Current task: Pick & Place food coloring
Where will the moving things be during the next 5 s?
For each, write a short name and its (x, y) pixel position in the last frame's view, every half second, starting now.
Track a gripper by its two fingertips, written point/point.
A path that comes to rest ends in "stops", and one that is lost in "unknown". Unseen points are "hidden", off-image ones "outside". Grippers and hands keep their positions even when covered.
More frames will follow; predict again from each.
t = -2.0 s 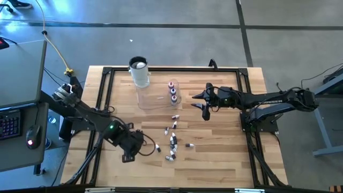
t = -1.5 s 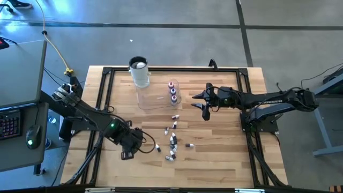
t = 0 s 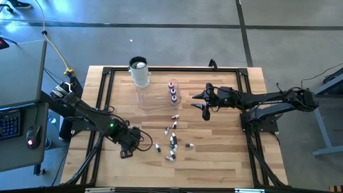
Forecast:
dark food coloring bottle with white cap: hidden hidden hidden hidden hidden (150, 128) (160, 98) (164, 89) (166, 87) stops
robot's left gripper: (132, 139)/(132, 145) (133, 140)/(134, 145) (132, 140)/(132, 145) (133, 139)/(134, 144) (136, 142)/(136, 145) (148, 127)/(149, 130) (154, 94)/(156, 96) (160, 88)/(162, 90) (162, 87)/(164, 90) (161, 82)/(164, 85) (148, 77)/(151, 81)
robot's right gripper: (191, 104)/(192, 98) (191, 104)/(192, 98) (191, 104)/(192, 98) (191, 104)/(192, 98) (191, 104)/(192, 98) (191, 102)/(193, 96) (191, 102)/(193, 96) (191, 102)/(193, 96) (191, 102)/(193, 96) (191, 102)/(193, 96) (189, 117)/(189, 111)

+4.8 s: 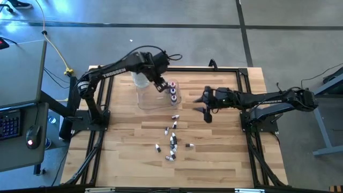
dark food coloring bottle with white cap: (190, 145) (190, 145) (190, 145) (186, 139) (183, 132) hidden hidden hidden (167, 100) stops
robot's left gripper: (158, 79)/(161, 83) (138, 80)/(141, 85) (145, 106)/(148, 110) (145, 110)/(147, 115) (145, 111)/(148, 115) (146, 111)/(148, 115) (146, 112)/(149, 117) (154, 123)/(156, 128) (160, 143)/(159, 148) (159, 146)/(157, 151) (160, 146)/(159, 147)
robot's right gripper: (192, 109)/(192, 103) (186, 130)/(184, 124) (188, 146)/(186, 140) (187, 147)/(187, 141) (179, 134)/(179, 131) (162, 98)/(162, 96) (161, 101)/(161, 97) (168, 92)/(168, 87) (190, 87)/(191, 82) (193, 110)/(192, 105) (194, 116)/(193, 112)

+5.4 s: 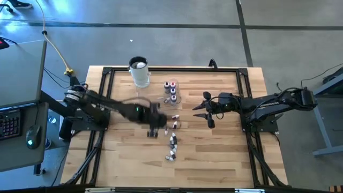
dark food coloring bottle with white cap: (167, 120) hidden hidden hidden hidden (153, 101) stops
red food coloring bottle with white cap: (175, 117) (175, 117) (175, 117) (175, 117) (175, 117) (175, 117) hidden hidden hidden hidden (165, 93)
robot's left gripper: (162, 119)/(162, 120) (156, 94)/(156, 96) (153, 97)/(154, 99) (152, 92)/(154, 96) (150, 87)/(152, 93) (139, 94)/(143, 100) (135, 110)/(139, 116) (137, 114)/(141, 119) (136, 114)/(141, 118) (137, 115)/(141, 119) (152, 127)/(156, 131)
robot's right gripper: (193, 115)/(192, 110) (192, 109)/(192, 104) (189, 106)/(190, 101) (185, 114)/(185, 109) (175, 120)/(174, 116) (176, 120)/(176, 116) (172, 120)/(172, 118) (159, 94)/(159, 92) (161, 91)/(161, 88) (166, 91)/(166, 86) (185, 107)/(185, 101)

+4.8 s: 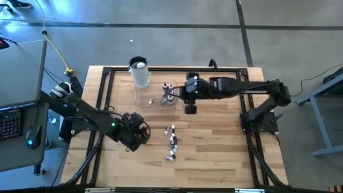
robot's left gripper: (145, 122)/(149, 126) (162, 128)/(166, 132) (163, 128)/(167, 131) (164, 127)/(167, 132) (166, 130)/(166, 131) (167, 131)/(167, 131) (167, 131)/(167, 131) (166, 130)/(168, 133) (168, 123)/(170, 126) (171, 123)/(174, 126) (170, 121)/(173, 124)
robot's right gripper: (180, 97)/(180, 91) (186, 118)/(186, 113) (185, 120)/(185, 115) (185, 119)/(185, 115) (185, 119)/(185, 115) (184, 122)/(183, 118) (182, 127)/(181, 123) (180, 128)/(180, 124) (180, 128)/(179, 123) (179, 128)/(178, 124) (175, 130)/(174, 126)

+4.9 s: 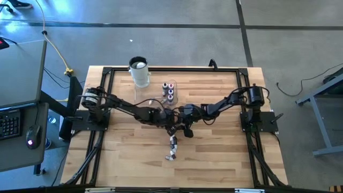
robot's left gripper: (171, 120)/(173, 123) (171, 120)/(173, 124) (171, 122)/(171, 123) (163, 113)/(164, 114) (151, 101)/(152, 103) (151, 99)/(153, 102) (149, 95)/(151, 100) (137, 95)/(141, 100) (133, 114)/(137, 118) (136, 115)/(140, 119) (136, 115)/(140, 119)
robot's right gripper: (175, 130)/(174, 126) (175, 130)/(174, 126) (180, 128)/(179, 123) (184, 123)/(183, 119) (180, 122)/(179, 118) (174, 128)/(173, 123) (173, 131)/(172, 127) (172, 131)/(170, 126) (170, 134)/(169, 130) (169, 136)/(168, 132) (177, 136)/(177, 132)

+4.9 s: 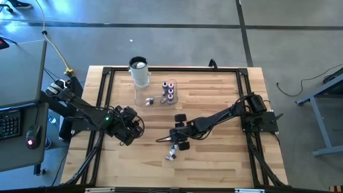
dark food coloring bottle with white cap: hidden hidden hidden hidden (168, 135) (157, 119) (154, 90) hidden (160, 92) stops
robot's right gripper: (175, 134)/(174, 129) (176, 139)/(176, 134) (174, 138)/(174, 133) (173, 138)/(172, 134) (172, 136)/(171, 133) (157, 117)/(156, 114) (157, 94)/(157, 92) (156, 94)/(157, 90) (165, 124)/(163, 120) (170, 130)/(168, 126) (171, 129)/(170, 126)

